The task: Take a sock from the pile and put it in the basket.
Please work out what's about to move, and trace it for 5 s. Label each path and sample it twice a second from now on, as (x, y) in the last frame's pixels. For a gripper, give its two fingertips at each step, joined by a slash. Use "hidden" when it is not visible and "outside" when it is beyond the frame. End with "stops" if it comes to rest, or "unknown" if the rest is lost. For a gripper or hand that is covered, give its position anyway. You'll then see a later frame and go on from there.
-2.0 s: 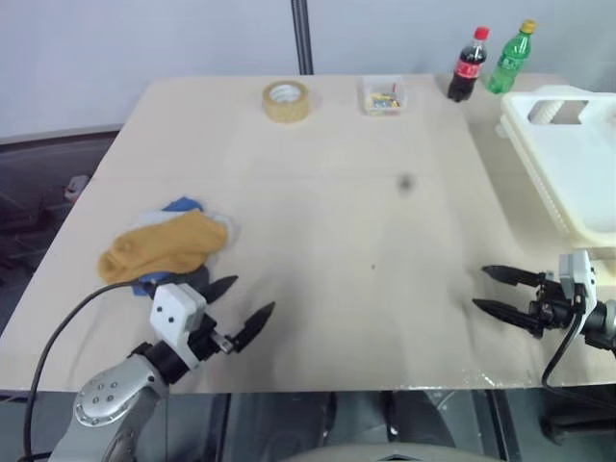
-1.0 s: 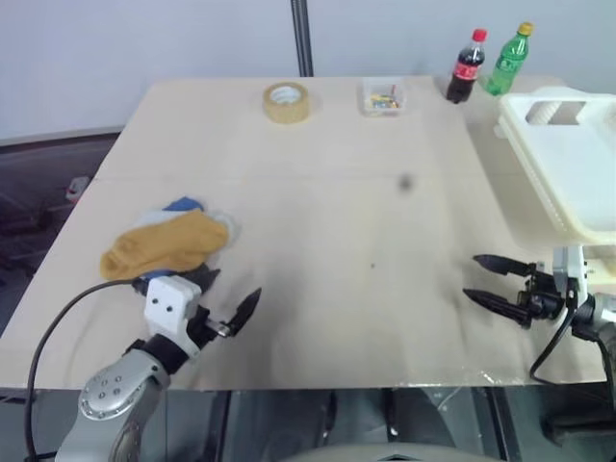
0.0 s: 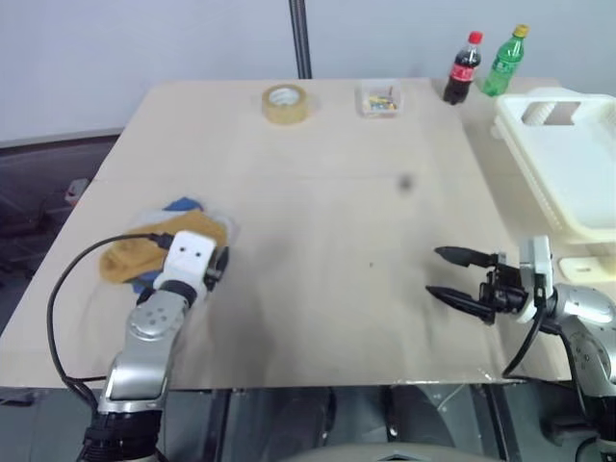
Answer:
mustard yellow sock: (172, 239) (185, 235) (234, 225) (334, 220) (369, 225) (381, 234) (382, 234) (383, 233) (380, 234) (367, 265) (372, 273)
mustard yellow sock: (154, 258) (157, 257) (171, 253) (173, 252) (173, 252) (174, 252) (171, 252) stops
left gripper: (181, 241)/(227, 246) (204, 241)/(212, 244) (258, 228)/(268, 231) (355, 225)/(362, 227) (395, 228)/(399, 232) (361, 224)/(383, 234) (317, 214)/(338, 222) (330, 221)/(348, 229) (339, 234)/(341, 238) (332, 263)/(334, 267) (315, 253)/(316, 256)
right gripper: (434, 249)/(425, 287) (434, 251)/(424, 289) (431, 247)/(422, 285) (432, 239)/(421, 274) (438, 233)/(422, 266) (433, 223)/(415, 249) (422, 233)/(404, 249) (417, 239)/(408, 244) (410, 243)/(406, 244) (398, 269)/(395, 272) (417, 255)/(406, 277)

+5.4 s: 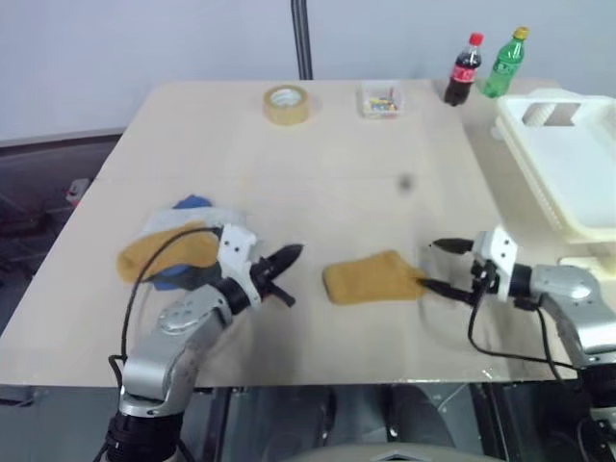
left gripper: (301, 244)/(302, 247) (221, 236)/(226, 238) (197, 250)/(205, 252) (189, 250)/(229, 260) (187, 249)/(237, 261) (187, 249)/(237, 261) (188, 249)/(235, 261) (190, 252)/(230, 263) (192, 255)/(224, 264) (191, 246)/(213, 252) (181, 229)/(231, 240)
right gripper: (432, 243)/(416, 280) (426, 229)/(412, 268) (422, 223)/(408, 262) (419, 222)/(407, 263) (414, 223)/(403, 267) (408, 224)/(400, 271) (405, 224)/(398, 272) (404, 224)/(397, 272) (403, 224)/(396, 272) stops

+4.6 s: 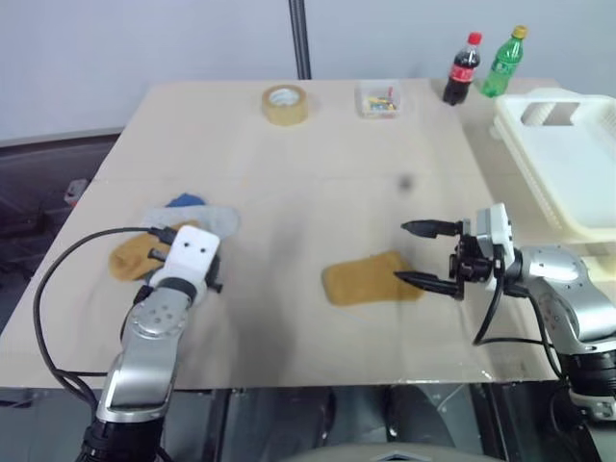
mustard yellow sock: (161, 250) (159, 250) (160, 250) (160, 250) (160, 250) (160, 250) (163, 247) (208, 230) (284, 220) (350, 217) (340, 215)
left gripper: (191, 244)/(210, 249) (179, 225)/(237, 238) (170, 240)/(228, 250) (171, 241)/(217, 248) (175, 242)/(210, 248) (169, 244)/(185, 247) (169, 241)/(178, 243) (215, 228)/(223, 229) (294, 219)/(302, 219) (366, 216)/(376, 215) (300, 189)/(328, 199)
right gripper: (400, 225)/(393, 273) (399, 226)/(392, 273) (399, 225)/(392, 272) (398, 226)/(390, 273) (397, 227)/(388, 274) (397, 228)/(388, 274) (396, 230)/(387, 276) (395, 230)/(386, 275) (407, 221)/(393, 260) (428, 207)/(405, 237) (400, 214)/(376, 231)

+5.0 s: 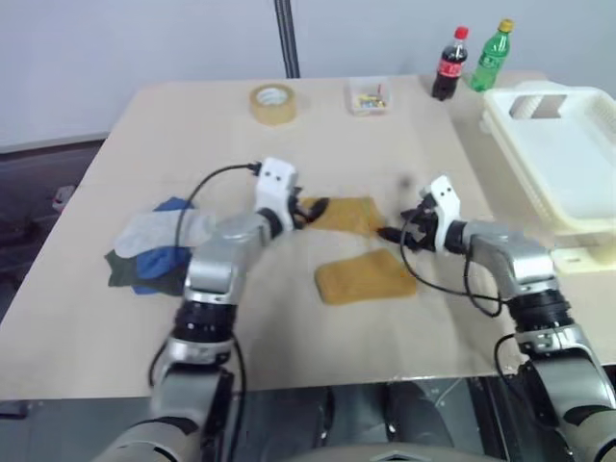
mustard yellow sock: (366, 278) (366, 278) (364, 278) (363, 278) (370, 279) (373, 279) (372, 278) (370, 276) (371, 276) (374, 275) (378, 274)
mustard yellow sock: (340, 215) (340, 215) (344, 212) (354, 219) (369, 263) (376, 271) (372, 271) (368, 271) (368, 270) (371, 269) (374, 268)
left gripper: (300, 189)/(328, 199) (289, 203)/(312, 218) (303, 206)/(315, 214) (320, 220)/(323, 223) (326, 269)/(329, 272) (337, 279)/(343, 283) (330, 276)/(347, 284) (322, 273)/(352, 286) (324, 261)/(353, 271) (338, 249)/(356, 254) (352, 237)/(358, 236)
right gripper: (400, 214)/(376, 231) (392, 216)/(371, 226) (387, 216)/(373, 222) (391, 219)/(387, 222) (415, 258)/(411, 261) (417, 261)/(413, 267) (400, 257)/(392, 275) (384, 254)/(372, 283) (379, 254)/(367, 285) stops

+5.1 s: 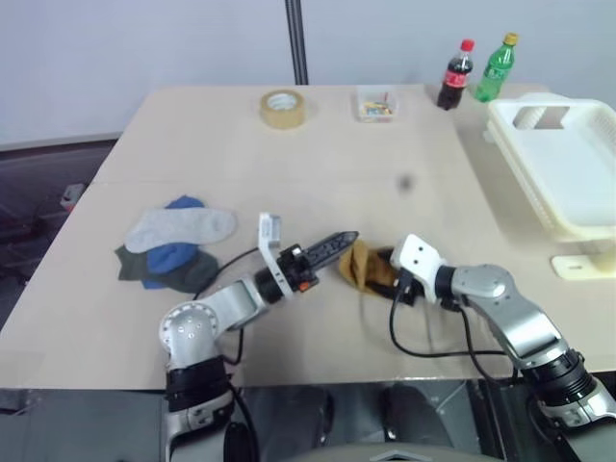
mustard yellow sock: (378, 274) (385, 275) (386, 275) (385, 276) (386, 277) (384, 277) (385, 278) (402, 272) (444, 241) (505, 192) (556, 172)
mustard yellow sock: (374, 268) (382, 269) (385, 269) (385, 272) (385, 272) (383, 273) (384, 274) (402, 268) (444, 237) (505, 188) (556, 168)
left gripper: (355, 235)/(359, 233) (376, 242)/(380, 239) (397, 252)/(401, 250) (397, 263)/(401, 260) (392, 262)/(398, 262) (368, 259)/(381, 272) (342, 248)/(363, 280) (344, 232)/(366, 273) (352, 214)/(380, 256) (362, 192)/(394, 234) (373, 186)/(405, 227)
right gripper: (376, 252)/(366, 284) (395, 241)/(384, 274) (408, 240)/(389, 271) (409, 254)/(385, 276) (406, 265)/(388, 279) (395, 275)/(389, 279) (395, 276)/(391, 279) (411, 270)/(407, 273) (452, 238)/(448, 241) (514, 190)/(510, 193) (566, 170)/(562, 173)

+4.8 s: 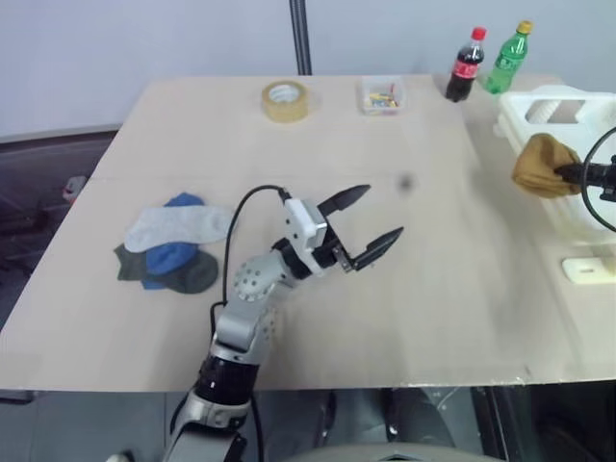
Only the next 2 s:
mustard yellow sock: (547, 168) (571, 177) (585, 185) stops
mustard yellow sock: (547, 165) (571, 174) (585, 182) stops
right gripper: (557, 168)/(553, 171) (578, 173)/(575, 176) (586, 168)/(579, 174) (562, 135)/(541, 149) (520, 138)/(500, 162)

